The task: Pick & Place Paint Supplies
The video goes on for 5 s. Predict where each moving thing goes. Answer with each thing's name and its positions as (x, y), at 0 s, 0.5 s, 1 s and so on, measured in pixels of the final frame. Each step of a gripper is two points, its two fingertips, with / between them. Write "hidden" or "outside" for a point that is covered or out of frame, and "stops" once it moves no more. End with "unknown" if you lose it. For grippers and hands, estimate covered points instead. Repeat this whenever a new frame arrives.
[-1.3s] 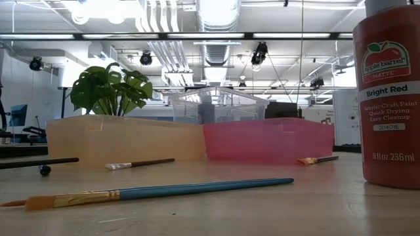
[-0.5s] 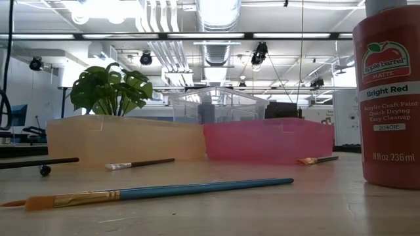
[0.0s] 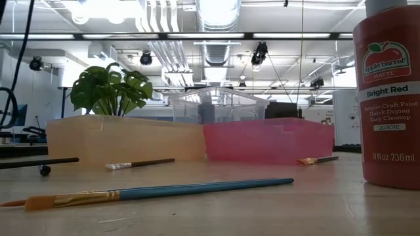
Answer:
red paint bottle: (391, 90) (391, 90) (391, 90) (391, 90) (391, 90) (393, 90) (381, 79) (308, 43) (257, 44) (233, 64) (229, 90)
robot's left gripper: outside outside outside outside (386, 13)/outside (395, 4)/outside (375, 4)/outside outside (246, 16)/(252, 11) (225, 42)/(232, 40) (227, 65)/(234, 63)

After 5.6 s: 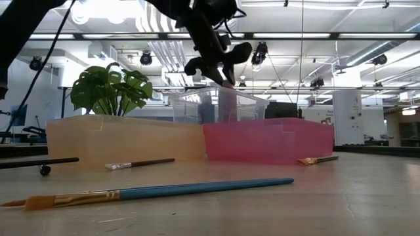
red paint bottle: (228, 109) (228, 120) stops
robot's left gripper: (226, 84)/(234, 83) (227, 95)/(234, 93) (228, 100)/(236, 99) (224, 102)/(242, 98) (229, 80)/(247, 73) outside outside outside outside outside outside

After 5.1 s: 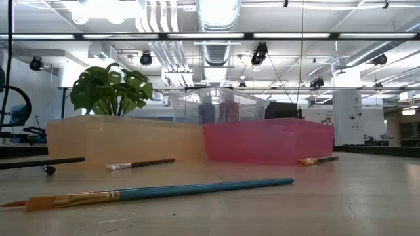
green paint bottle: hidden hidden hidden (60, 21) (232, 29) (222, 38) (214, 62) (205, 87) (201, 94) (211, 103) (213, 114)
robot's left gripper: outside outside outside outside outside (224, 5)/(231, 3) (212, 32)/(219, 30) (204, 52)/(211, 50) (197, 64)/(204, 62) (211, 70)/(218, 68) (213, 82)/(220, 81)

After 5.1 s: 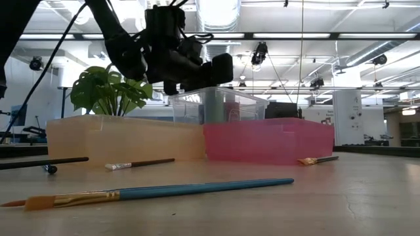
green paint bottle: (214, 116) (211, 117) (211, 110) (211, 103) (211, 95) hidden hidden hidden hidden hidden hidden
robot's left gripper: (212, 84)/(220, 83) (209, 85)/(217, 83) (209, 83)/(216, 82) (208, 75)/(215, 73) (211, 67)/(218, 64) outside outside outside outside outside outside

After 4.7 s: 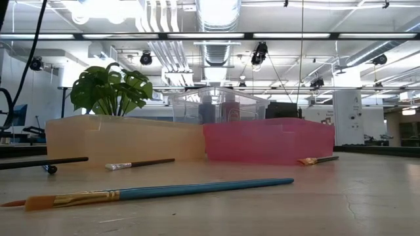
green paint bottle: hidden hidden hidden hidden hidden hidden hidden hidden (215, 35) (212, 58) (209, 86)
robot's left gripper: outside outside outside outside outside outside outside outside outside (206, 37)/(212, 34) (211, 58)/(217, 56)

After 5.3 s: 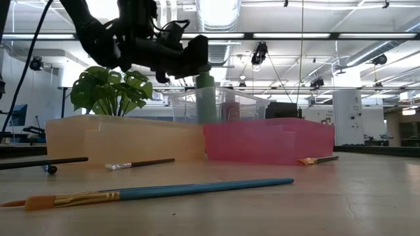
green paint bottle: (207, 104) (210, 117) (210, 119) (212, 121) (214, 123) stops
robot's left gripper: (205, 69)/(211, 66) (210, 81)/(215, 78) (209, 87)/(215, 85) (210, 87)/(216, 85) (210, 88)/(217, 86) (210, 88)/(217, 86) (210, 85)/(217, 82) (222, 73)/(223, 73) (219, 78)/(219, 78) (218, 82)/(218, 82) (218, 82)/(218, 82)

